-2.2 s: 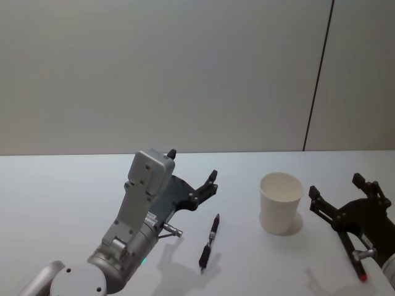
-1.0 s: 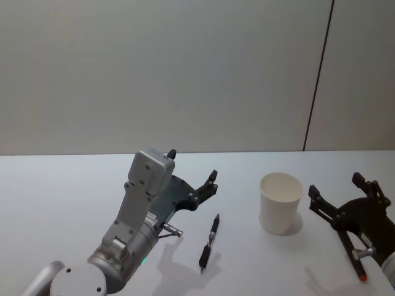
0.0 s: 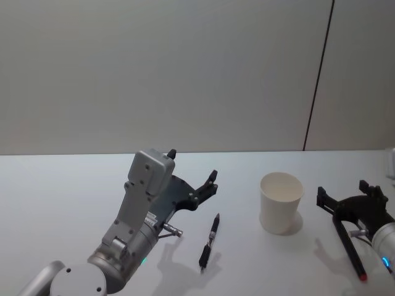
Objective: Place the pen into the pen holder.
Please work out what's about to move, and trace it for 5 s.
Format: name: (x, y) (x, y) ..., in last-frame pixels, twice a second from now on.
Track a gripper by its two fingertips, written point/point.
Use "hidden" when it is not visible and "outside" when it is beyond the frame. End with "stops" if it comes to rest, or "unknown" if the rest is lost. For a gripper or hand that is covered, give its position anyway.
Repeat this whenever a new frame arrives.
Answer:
black marker with red ends: (349, 248) (349, 248) (349, 248) (349, 248) (349, 248) (350, 248) (350, 243) (349, 224) (346, 194) (340, 162) (319, 146)
right gripper: (320, 188)/(362, 182) (327, 204)/(368, 199) (332, 220)/(374, 216) (335, 232)/(372, 229) (339, 239)/(364, 236) (344, 243)/(357, 240) (345, 239)/(354, 236) (344, 220)/(355, 217) (342, 190)/(353, 188) (336, 160)/(347, 157) (315, 145)/(326, 141)

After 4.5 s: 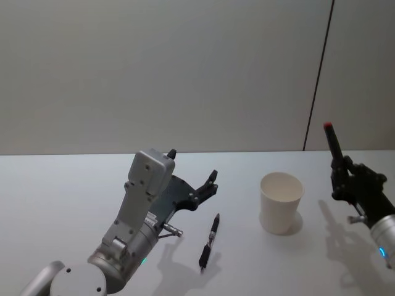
black marker with red ends: (340, 162) (319, 146) (300, 137) (286, 145) (279, 157) (277, 170) (274, 183) (272, 186) stops
right gripper: (336, 160)/(347, 157) (315, 145)/(326, 141) (295, 137)/(306, 132) (281, 144)/(292, 139) (272, 150)/(288, 143) (265, 154)/(289, 143) (258, 158)/(290, 143) (257, 148)/(292, 133) (264, 135)/(301, 122) (286, 133)/(325, 124) (313, 144)/(354, 138)

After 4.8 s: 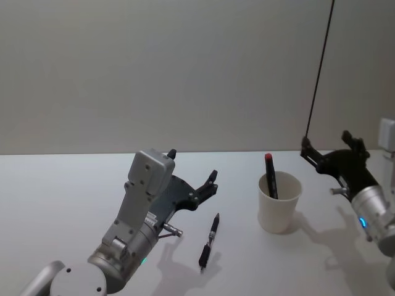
left gripper: (173, 151)/(215, 172) (173, 151)/(215, 172) (173, 151)/(215, 172) (174, 158)/(214, 178) (175, 172)/(212, 189) (175, 192)/(211, 207) (180, 211)/(215, 226) (187, 224)/(221, 239) (195, 233)/(220, 245) (202, 240)/(213, 245) (203, 241)/(211, 245)
right gripper: (305, 138)/(346, 132) (325, 152)/(366, 147) (344, 165)/(387, 162) (348, 168)/(391, 164) stops

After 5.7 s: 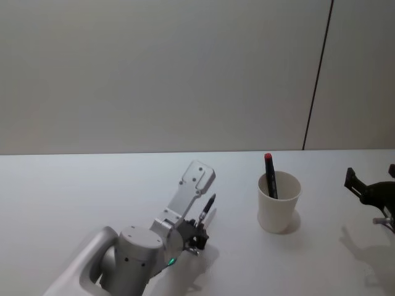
black and silver ballpoint pen: (201, 221) (205, 191) (210, 161) (227, 148) (252, 145) (275, 145) (285, 154) (289, 157) stops
left gripper: (195, 221)/(202, 225) (199, 193)/(206, 198) (202, 165)/(210, 170) (217, 152)/(225, 159) (240, 150)/(247, 158) (261, 150)/(268, 160) (271, 158)/(277, 168) (275, 161)/(280, 171) stops
right gripper: (350, 169)/(393, 165) (350, 169)/(393, 165) (350, 169)/(393, 165) (350, 169)/(393, 165) (350, 169)/(393, 165) (348, 168)/(391, 164) (336, 165)/(377, 158) (321, 164)/(359, 152) (317, 165)/(349, 149) (319, 166)/(344, 146) (320, 162)/(340, 143)

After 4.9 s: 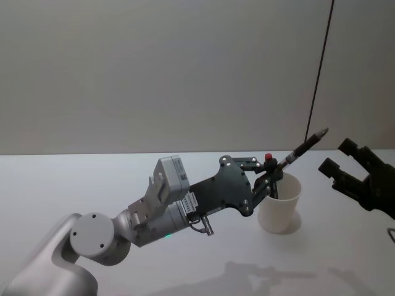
black and silver ballpoint pen: (291, 158) (291, 158) (291, 158) (291, 158) (291, 158) (290, 157) (294, 153) (301, 149) (311, 150) (311, 158) (300, 170)
left gripper: (275, 162)/(281, 173) (275, 162)/(281, 173) (275, 162)/(281, 173) (275, 162)/(281, 173) (275, 161)/(283, 174) (273, 153)/(289, 182) (270, 147)/(292, 188) (268, 145)/(293, 192) stops
right gripper: (323, 163)/(343, 143) (306, 159)/(325, 141) (299, 154)/(314, 140) (298, 150)/(308, 140) (298, 147)/(305, 140) (297, 146)/(304, 139) (300, 143)/(307, 135) (306, 139)/(314, 132) (315, 139)/(322, 135) (313, 145)/(322, 141) (304, 149)/(324, 142)

